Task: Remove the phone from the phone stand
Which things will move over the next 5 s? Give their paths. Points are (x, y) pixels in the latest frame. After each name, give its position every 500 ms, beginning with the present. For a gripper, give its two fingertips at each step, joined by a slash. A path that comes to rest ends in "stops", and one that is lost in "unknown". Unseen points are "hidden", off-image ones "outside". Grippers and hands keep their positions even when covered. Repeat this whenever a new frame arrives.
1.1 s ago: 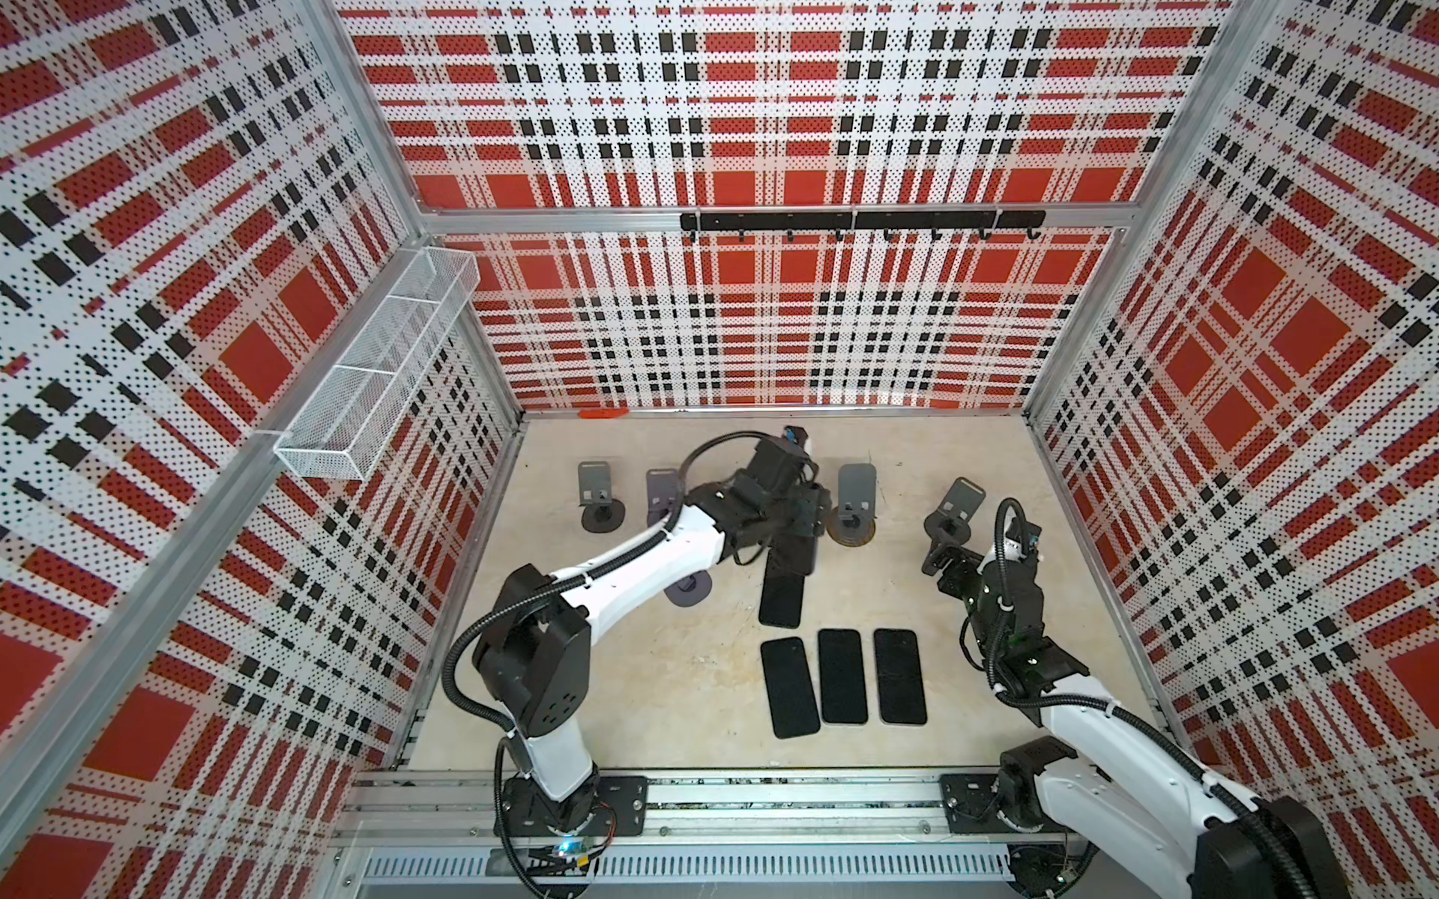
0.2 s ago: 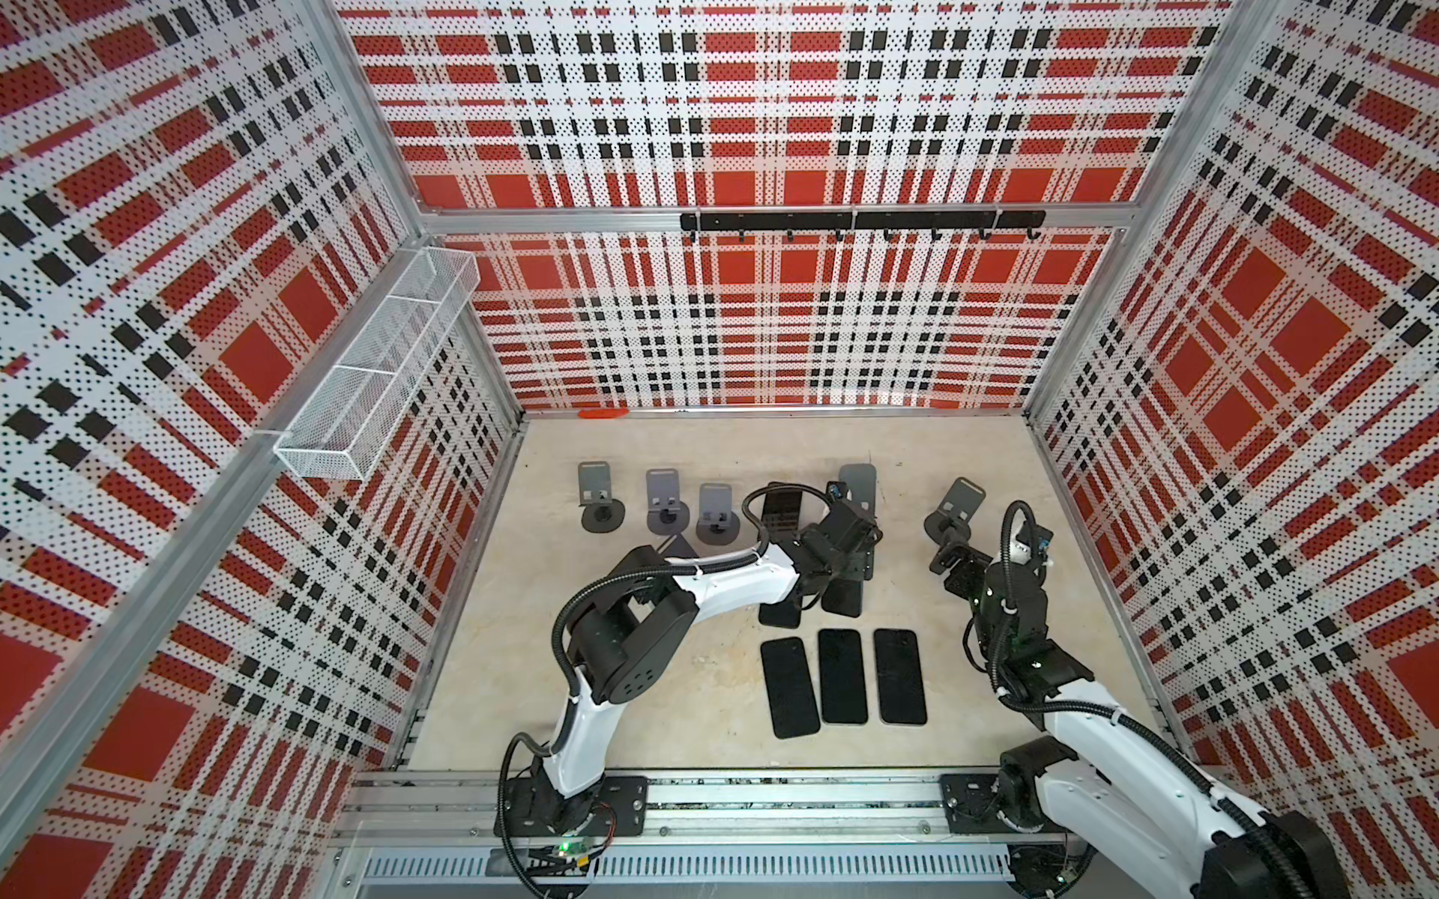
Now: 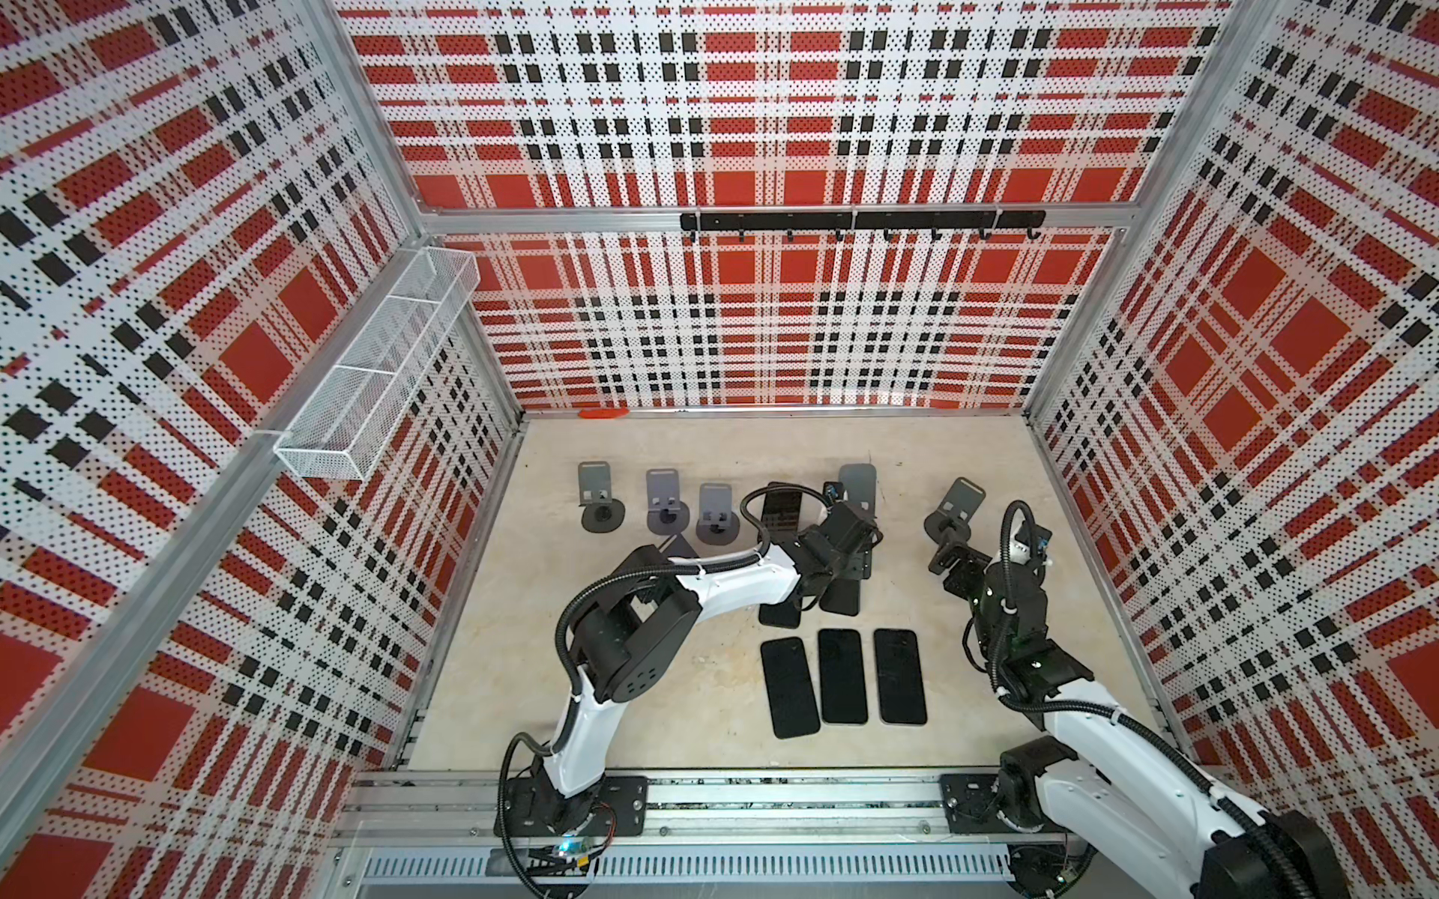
robot's left gripper: (826, 547)/(866, 550) (825, 547)/(865, 548) (821, 557)/(860, 558) (819, 563)/(856, 565) (811, 568)/(847, 570) (822, 562)/(858, 562) (822, 558)/(861, 558) (822, 556)/(863, 556) (820, 554)/(861, 553) (797, 483)/(854, 483) (649, 496)/(708, 487)

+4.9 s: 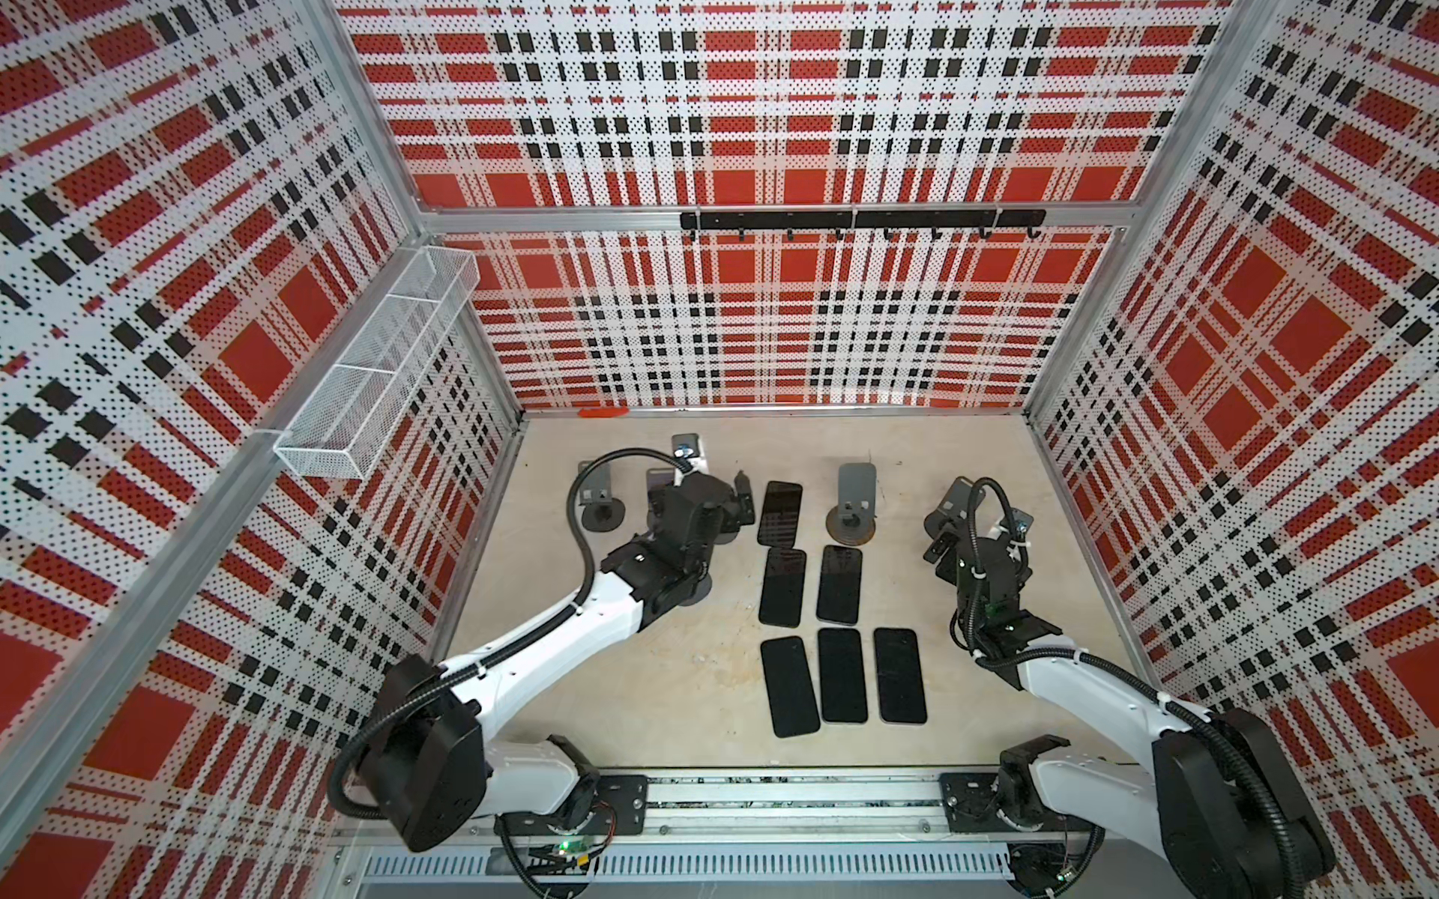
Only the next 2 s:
robot's left gripper: (681, 481)/(741, 477) (547, 561)/(606, 540) (551, 546)/(610, 537) (557, 527)/(614, 520) (555, 525)/(612, 517)
robot's right gripper: (946, 528)/(999, 555) (939, 549)/(994, 563) (944, 523)/(1005, 528) stops

